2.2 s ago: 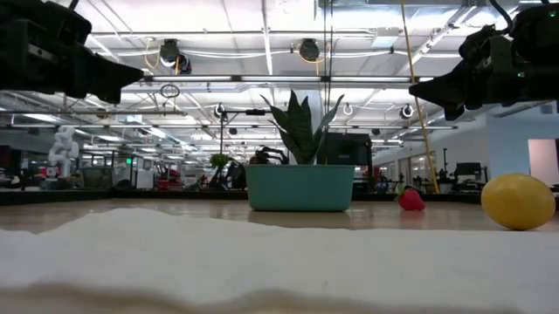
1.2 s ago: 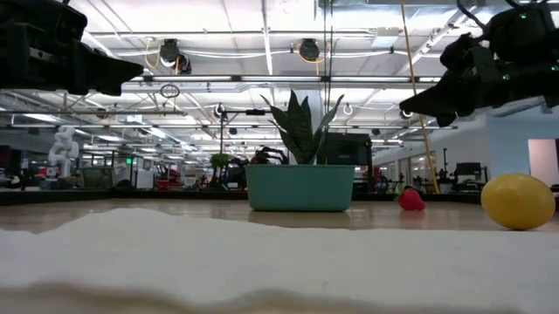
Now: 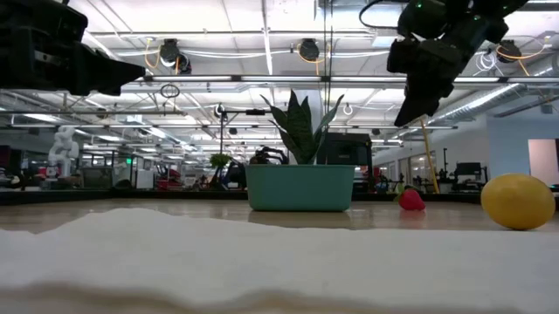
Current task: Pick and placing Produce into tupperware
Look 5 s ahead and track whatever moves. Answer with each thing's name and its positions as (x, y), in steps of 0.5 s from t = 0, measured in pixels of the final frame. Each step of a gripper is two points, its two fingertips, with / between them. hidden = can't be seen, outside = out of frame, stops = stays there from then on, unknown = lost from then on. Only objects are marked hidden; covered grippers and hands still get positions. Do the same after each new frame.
robot's right gripper: (396, 117)/(396, 117) (399, 136)/(399, 136) (400, 133)/(399, 141) (417, 148)/(410, 156) (417, 164)/(412, 172) (410, 170)/(414, 179) (405, 181)/(411, 189) (404, 193)/(409, 199) (406, 195)/(408, 198) (402, 191)/(402, 193) (398, 185)/(399, 187)

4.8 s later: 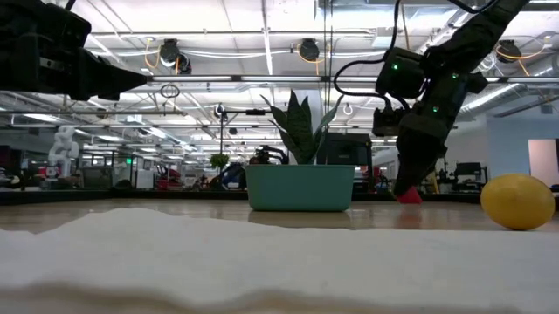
red strawberry: (407, 193) (404, 187) (395, 147) (385, 116) (369, 98) (345, 98) (306, 92) (285, 120) (277, 141) (281, 132) (289, 116)
robot's right gripper: (398, 185)/(399, 187) (397, 178)/(397, 182) (389, 138)/(387, 144) (380, 101)/(377, 109) (375, 88)/(371, 96) (345, 91)/(342, 98) (303, 80)/(300, 89) (285, 113)/(282, 120) (277, 140)/(274, 146) (278, 142)/(273, 147) (284, 108)/(282, 114)

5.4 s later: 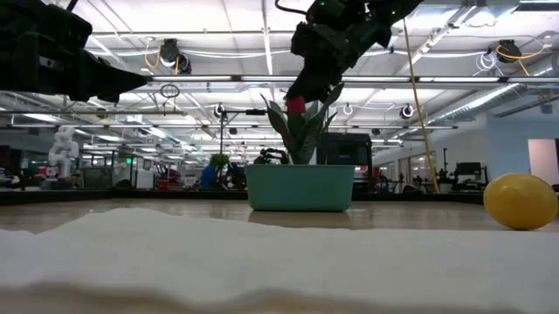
red strawberry: (295, 104) (308, 101) (310, 104) (295, 109) (281, 125) (277, 148) (272, 161) (273, 164) hidden hidden hidden
robot's right gripper: (292, 98)/(292, 104) (305, 92)/(304, 98) (320, 105)/(309, 107) (301, 100)/(290, 98) (288, 128)/(277, 125) (287, 143)/(275, 139) (282, 163)/(272, 161) (284, 164)/(276, 163) (284, 174)/(274, 172) (288, 181)/(278, 179) (296, 184)/(285, 182)

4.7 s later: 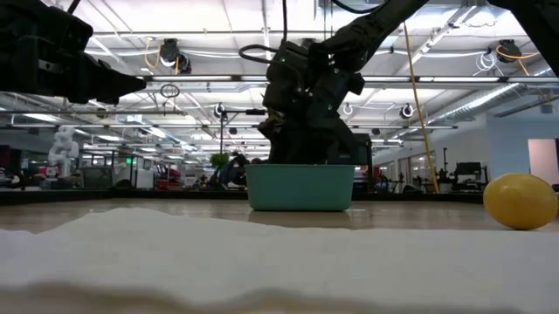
robot's right gripper: (289, 182)/(279, 179) (297, 184)/(286, 182) (289, 181)/(280, 179) (285, 190)/(276, 189) (284, 198)/(276, 197) (287, 200)/(277, 198) (282, 190)/(271, 188) (281, 174)/(273, 173) (277, 163)/(276, 163) (278, 148)/(278, 148) (277, 111)/(277, 111)

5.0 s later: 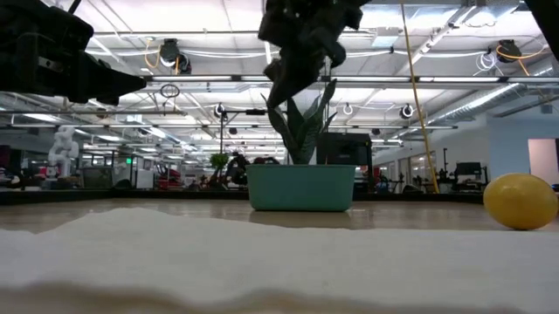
robot's right gripper: (277, 111)/(277, 111) (294, 45)/(294, 45) (323, 30)/(323, 30) (365, 13)/(365, 13) (392, 30)/(392, 30) (406, 45)/(406, 45) (424, 49)/(424, 49) (425, 46)/(425, 46) (413, 13)/(413, 13) (390, 12)/(390, 12) (377, 36)/(377, 36)

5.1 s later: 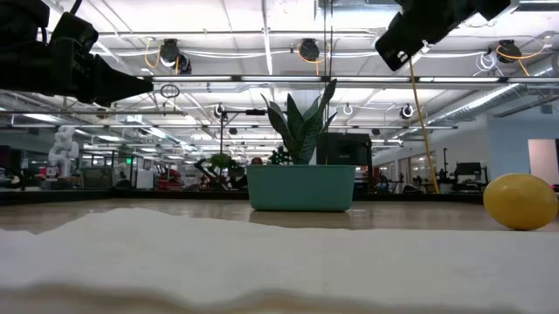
yellow lemon: (521, 201) (521, 201) (521, 201) (521, 201) (521, 201) (521, 201) (521, 201) (521, 201) (520, 201) (515, 199) (505, 190)
robot's left gripper: (154, 88)/(153, 87) (153, 92)/(153, 92) (153, 97)/(152, 96) stops
robot's right gripper: (380, 41)/(380, 42) (397, 52)/(382, 65) (410, 70)/(378, 88) (470, 82)/(417, 99) (510, 104)/(441, 113) (539, 138)/(458, 141) outside/(476, 172) outside/(479, 209) outside/(468, 208) (553, 213)/(488, 210) (526, 193)/(470, 191)

